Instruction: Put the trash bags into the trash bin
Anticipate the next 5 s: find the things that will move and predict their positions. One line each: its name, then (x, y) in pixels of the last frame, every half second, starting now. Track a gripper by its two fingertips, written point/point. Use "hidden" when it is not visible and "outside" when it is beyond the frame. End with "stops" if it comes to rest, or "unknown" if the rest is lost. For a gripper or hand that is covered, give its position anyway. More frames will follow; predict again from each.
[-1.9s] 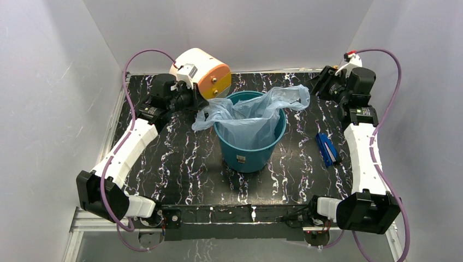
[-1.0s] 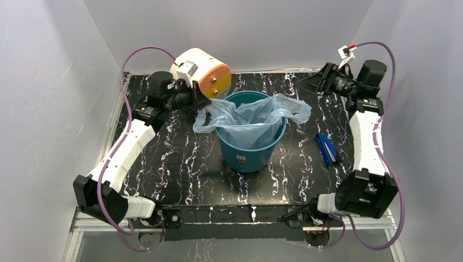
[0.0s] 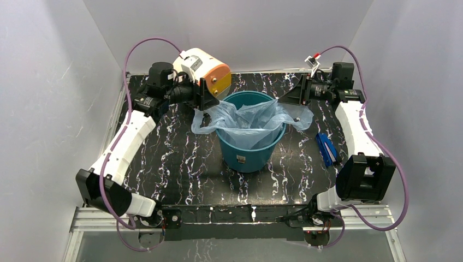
light blue plastic trash bag: (251, 123) (251, 123) (250, 119) (250, 115) (250, 114) (250, 114) (247, 114) stops
robot's left gripper: (211, 97)/(219, 101) (215, 105)/(220, 109) (215, 103)/(216, 104) (208, 95)/(208, 95) (210, 111)/(211, 111) (199, 110)/(209, 111) (180, 104)/(197, 104) (178, 101)/(196, 101) (182, 104)/(199, 104) (181, 115)/(198, 112) (199, 117)/(201, 116)
robot's right gripper: (278, 99)/(280, 98) (279, 102)/(281, 102) (282, 99)/(282, 99) (285, 94)/(285, 94) (282, 106)/(282, 106) (295, 99)/(305, 103) (303, 86)/(316, 88) (295, 84)/(307, 89) (293, 85)/(303, 93) (289, 92)/(294, 97) (290, 111)/(290, 111)

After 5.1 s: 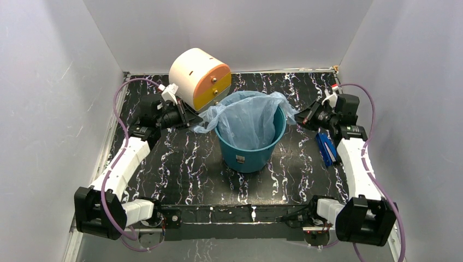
robot's left gripper: (202, 119)/(203, 119) (205, 129)/(205, 129) (204, 130)/(206, 130) (196, 130)/(204, 128) (181, 127)/(195, 123) (178, 127)/(193, 124) (184, 125)/(198, 127) stops
robot's right gripper: (290, 117)/(290, 117) (289, 134)/(289, 134) (293, 132)/(297, 135) (313, 107)/(325, 111) (288, 113)/(295, 108) (254, 125)/(258, 116) (248, 123)/(250, 114) (245, 123)/(252, 107) (236, 119)/(249, 100) (239, 117)/(255, 100) (243, 121)/(251, 107)

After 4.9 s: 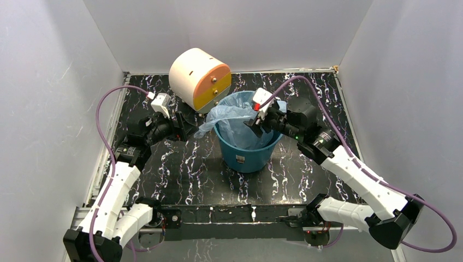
robot's left gripper: (185, 124)/(198, 127) (194, 126)/(204, 134) (203, 120)/(209, 127) (212, 127)/(215, 132) (212, 130)/(212, 131) (212, 138)/(213, 139) stops
robot's right gripper: (243, 121)/(253, 105) (245, 117)/(247, 111) (245, 116)/(245, 116) (245, 117)/(245, 117) (244, 132)/(244, 132) (246, 146)/(246, 146) (245, 155)/(245, 155) (245, 161)/(246, 157) (263, 141)/(271, 128) (297, 129)/(305, 132) (289, 130)/(297, 135)

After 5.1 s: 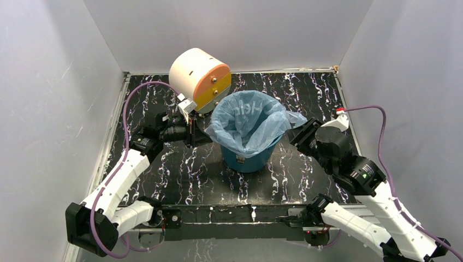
robot's right gripper: (287, 130)/(295, 136) (294, 127)/(300, 132) (285, 124)/(294, 128) (290, 100)/(307, 103) (315, 107)/(325, 119) (296, 123)/(301, 133) (289, 127)/(292, 137) (290, 124)/(293, 134) (288, 131)/(289, 133) (289, 134)/(289, 134) (287, 140)/(287, 140)

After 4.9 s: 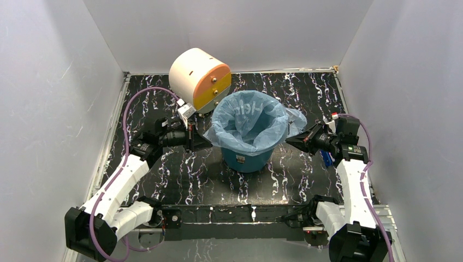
light blue plastic trash bag: (252, 122) (251, 123) (251, 123) (251, 123) (251, 123) (245, 120) (243, 118) (243, 117) (243, 115) (244, 113) (244, 110)
teal trash bin: (250, 132) (250, 132) (250, 132) (250, 132) (250, 132) (244, 128) (241, 126) (240, 125) (241, 124) (242, 121) (241, 119)
robot's left gripper: (212, 144)/(213, 144) (210, 149)/(211, 149) (207, 145)/(210, 147) (207, 144)/(211, 146) (206, 143)/(211, 146) (207, 142)/(212, 145) (200, 140)/(207, 143) (196, 139)/(204, 141) stops
robot's right gripper: (286, 139)/(286, 139) (288, 143)/(288, 144) (289, 146)/(295, 153) (277, 152)/(282, 154) (274, 151)/(278, 149) (260, 150)/(264, 147) (253, 152)/(259, 149) (245, 165)/(249, 158) (227, 158)/(231, 148) (239, 162)/(245, 152) (229, 157)/(234, 146)

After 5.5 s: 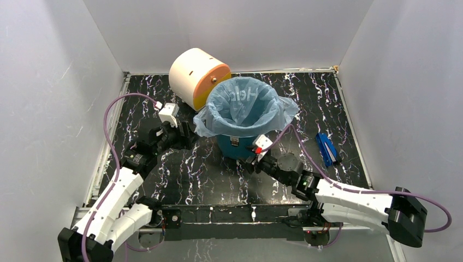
robot's left gripper: (186, 133)/(199, 136) (182, 132)/(198, 132) (178, 132)/(195, 127) (181, 131)/(198, 125) (181, 131)/(198, 126) (185, 126)/(201, 121) (193, 130)/(207, 126) (193, 131)/(207, 127) (200, 142)/(210, 137) (202, 138)/(211, 134) (205, 142)/(212, 139)
robot's right gripper: (238, 156)/(246, 146) (253, 153)/(264, 144) (273, 144)/(289, 140) (294, 138)/(308, 139) (317, 106)/(334, 114) (289, 103)/(298, 111) (281, 122)/(289, 131) (289, 113)/(294, 123) (273, 129)/(278, 138) (265, 143)/(272, 151) (267, 142)/(278, 149)

